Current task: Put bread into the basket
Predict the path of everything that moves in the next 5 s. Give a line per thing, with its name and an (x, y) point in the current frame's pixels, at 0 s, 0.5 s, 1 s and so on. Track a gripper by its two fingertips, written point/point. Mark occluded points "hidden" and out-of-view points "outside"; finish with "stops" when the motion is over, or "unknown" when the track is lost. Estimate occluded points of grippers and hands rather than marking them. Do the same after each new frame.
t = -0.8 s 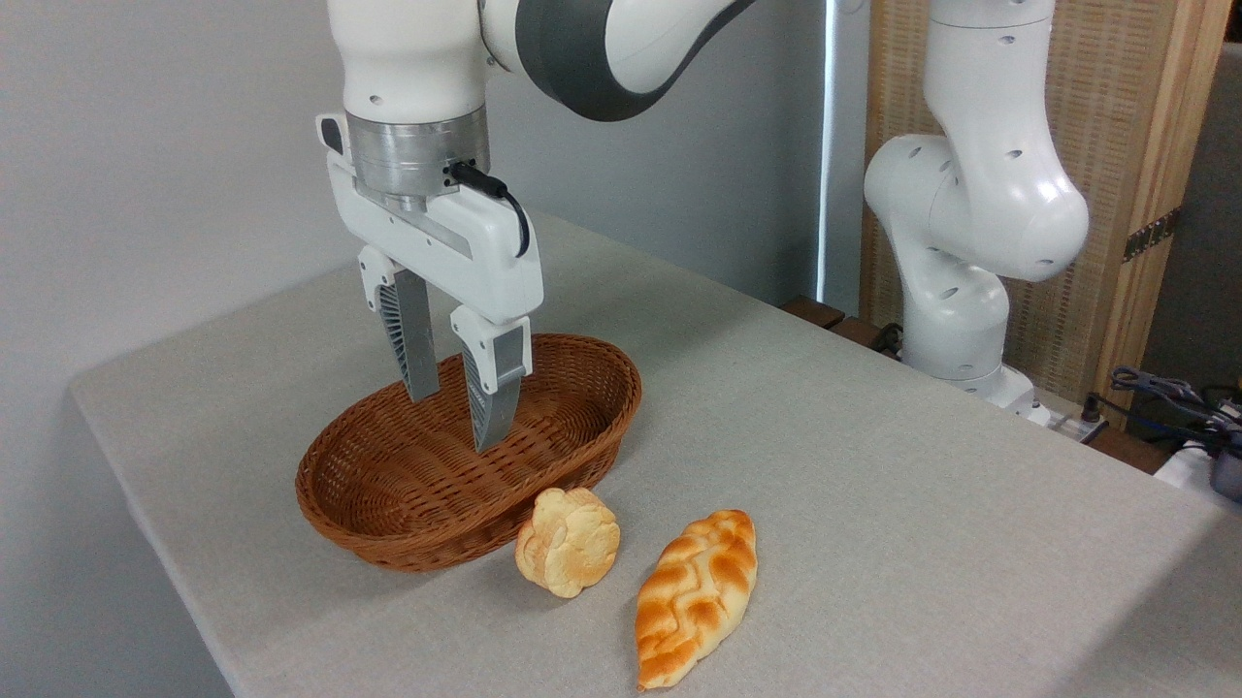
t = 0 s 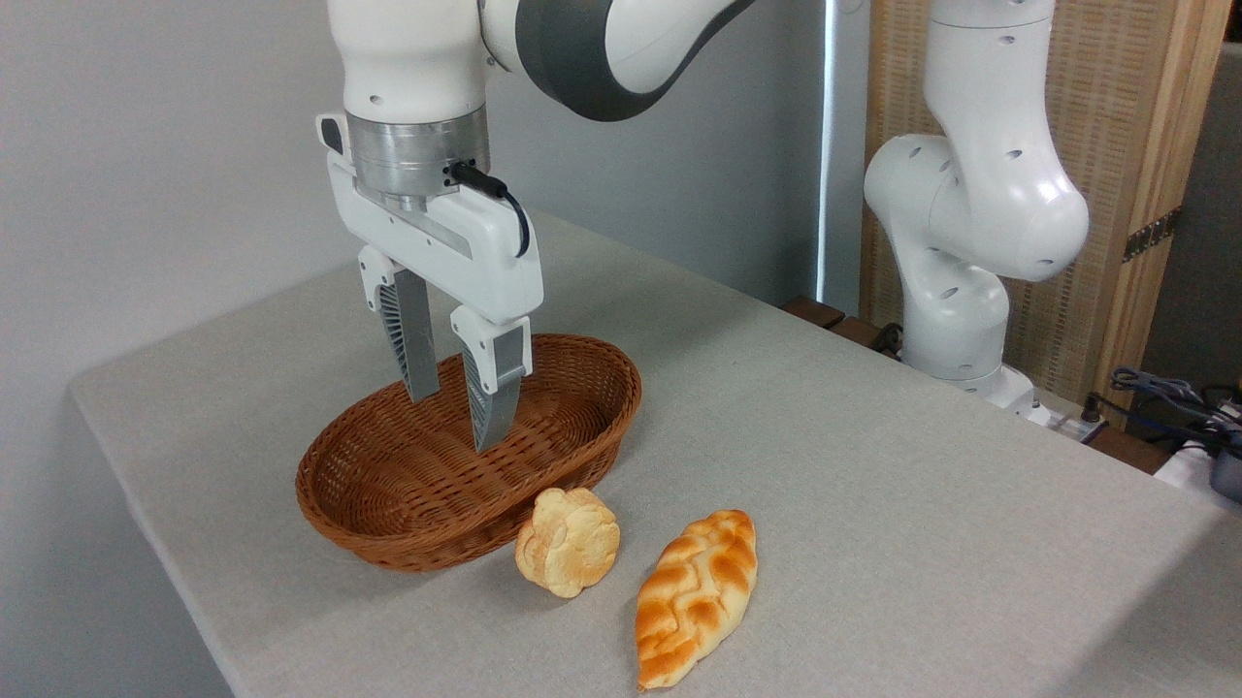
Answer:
round bread roll: (567, 541) (567, 541) (567, 541) (567, 541) (567, 541) (567, 541) (567, 541) (572, 547) (576, 551) (562, 540) (533, 520)
robot gripper: (423, 397)/(489, 448) (430, 406)/(499, 456) (437, 415)/(510, 464) (483, 449)/(559, 504) (533, 479)/(602, 539) (541, 502)/(609, 560) (545, 515)/(609, 573) (553, 522)/(600, 567) (558, 527)/(593, 559) (545, 515)/(578, 547) (516, 491)/(549, 525)

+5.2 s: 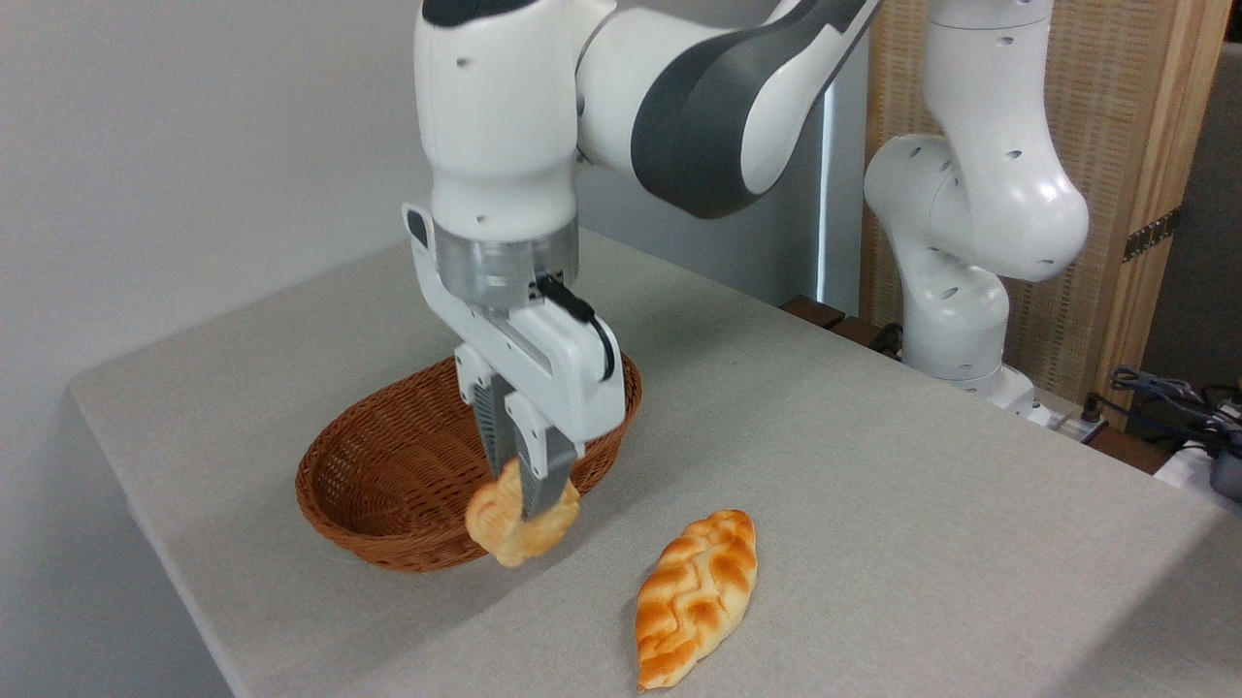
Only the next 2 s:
round bread roll: (522, 512) (465, 454) (446, 449) (452, 476) (458, 477)
robot gripper: (505, 481)/(538, 516) (449, 423)/(479, 458) (430, 405)/(460, 439) (420, 407)/(453, 441) (404, 397)/(441, 434)

